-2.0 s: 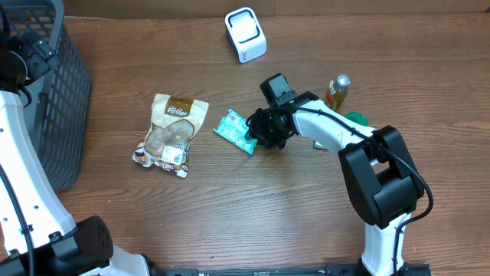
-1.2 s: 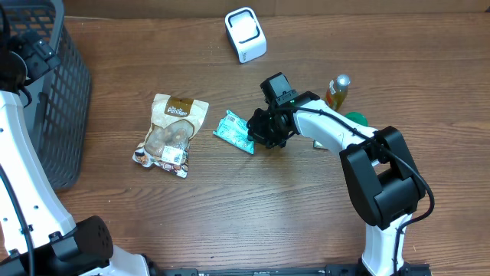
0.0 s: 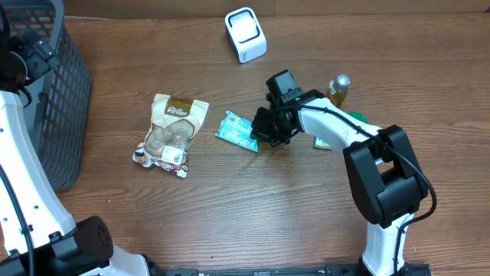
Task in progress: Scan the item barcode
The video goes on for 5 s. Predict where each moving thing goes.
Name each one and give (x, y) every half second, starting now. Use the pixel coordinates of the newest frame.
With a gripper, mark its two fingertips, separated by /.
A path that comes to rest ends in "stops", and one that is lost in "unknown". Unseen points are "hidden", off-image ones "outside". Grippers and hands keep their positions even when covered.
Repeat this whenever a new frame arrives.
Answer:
teal wipes packet: (240, 132) (243, 97) (247, 62) (249, 43) (249, 29) (248, 20) (245, 29) (246, 32) (247, 32) (250, 30) hidden
robot's right gripper: (254, 137)/(254, 137) (253, 136)/(253, 136) (263, 71)/(264, 71) outside (257, 4)/(257, 4) (251, 20)/(251, 20) (247, 34)/(247, 34) (249, 47)/(249, 47) (249, 40)/(250, 39) (253, 42)/(253, 42) (262, 63)/(262, 63)

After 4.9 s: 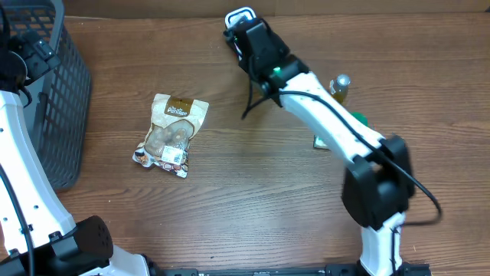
teal wipes packet: hidden (244, 144) (245, 147) (247, 147) (269, 150) (284, 152) stops
beige and brown snack pouch: (171, 134) (171, 134) (171, 134) (171, 134) (171, 134) (171, 134) (171, 134) (183, 133) (199, 139) (211, 154) (214, 155)
robot's right gripper: (263, 51)/(263, 51) (259, 125)/(261, 125) (248, 109)/(252, 109) (231, 128)/(236, 128) (271, 142)/(278, 143) (230, 101)/(240, 101) (174, 109)/(188, 103) (187, 115)/(200, 109) (229, 132)/(244, 126) (241, 154)/(256, 150) (237, 189)/(248, 185)

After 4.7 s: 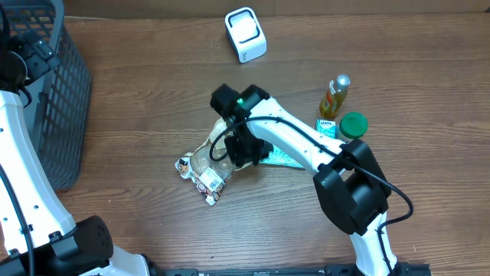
beige and brown snack pouch: (216, 159) (212, 152) (209, 146) stops
robot's right gripper: (242, 169)/(253, 166) (223, 186)/(237, 182) (206, 170)/(224, 164) (203, 151)/(228, 142) (216, 134)/(242, 127) (217, 135)/(243, 127) (217, 135)/(244, 128) (217, 136)/(244, 128) (216, 135)/(245, 128) stops

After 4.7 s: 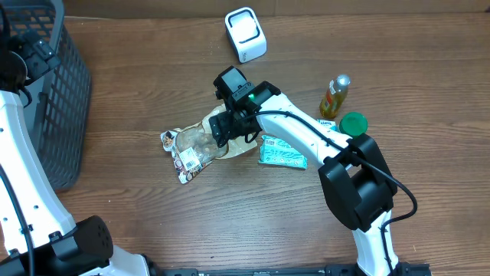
beige and brown snack pouch: (208, 143) (208, 143) (208, 143) (208, 143) (208, 143) (208, 143) (208, 143) (209, 141) (206, 143) (202, 146) (198, 148)
robot's left gripper: outside/(42, 57) outside/(42, 57) outside/(41, 55) (54, 95)/(91, 66) (108, 85)/(134, 68) (159, 118)/(159, 118) (172, 140)/(172, 140) (177, 149)/(177, 149) stops
robot's right gripper: (216, 135)/(244, 127) (214, 134)/(246, 125) (224, 128)/(257, 123) (223, 127)/(255, 122) (222, 128)/(255, 122) (221, 128)/(252, 124) (221, 133)/(250, 130) (219, 135)/(248, 132) (212, 136)/(238, 136) (202, 142)/(221, 145) (199, 150)/(209, 151)

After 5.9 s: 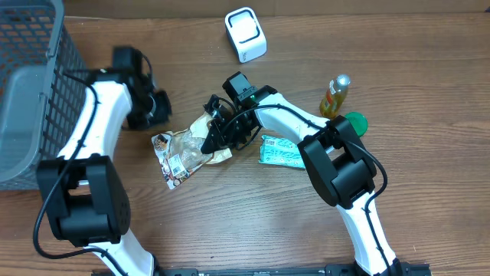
beige and brown snack pouch: (192, 150) (191, 150) (191, 150) (191, 151) (192, 150) (194, 148) (196, 144) (196, 126) (200, 96) (212, 66) (220, 71)
robot's left gripper: (163, 118)/(165, 118) (126, 109)/(160, 96) stops
robot's right gripper: (204, 152)/(204, 152) (204, 152)/(204, 152) (205, 152)/(205, 152) (205, 153)/(205, 153) (206, 153)/(206, 153) (210, 149)/(210, 149) (211, 150)/(211, 150) (204, 126)/(204, 126) (221, 97)/(221, 97) (221, 58)/(221, 58) (224, 37)/(224, 37)

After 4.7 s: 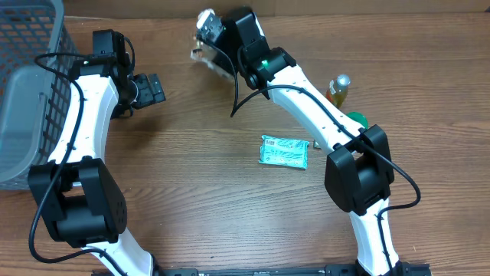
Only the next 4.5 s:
beige and brown snack pouch: (218, 54) (220, 83) (223, 113) (222, 145) (213, 162) (213, 162) (209, 164) (198, 172) (196, 175) (202, 175)
robot's left gripper: (125, 110)/(159, 96) (125, 110)/(159, 96) (125, 109)/(159, 96) (125, 110)/(159, 96) (125, 110)/(159, 96) (139, 108)/(171, 93) (188, 144)/(188, 144) (186, 168)/(186, 168) (168, 178)/(168, 178) (170, 188)/(170, 188)
robot's right gripper: (220, 39)/(220, 39) (220, 25)/(220, 25) (209, 63)/(209, 63) (227, 124)/(237, 121) (232, 144)/(249, 141) (229, 144)/(250, 139) (225, 148)/(247, 144) (217, 161)/(236, 160) stops

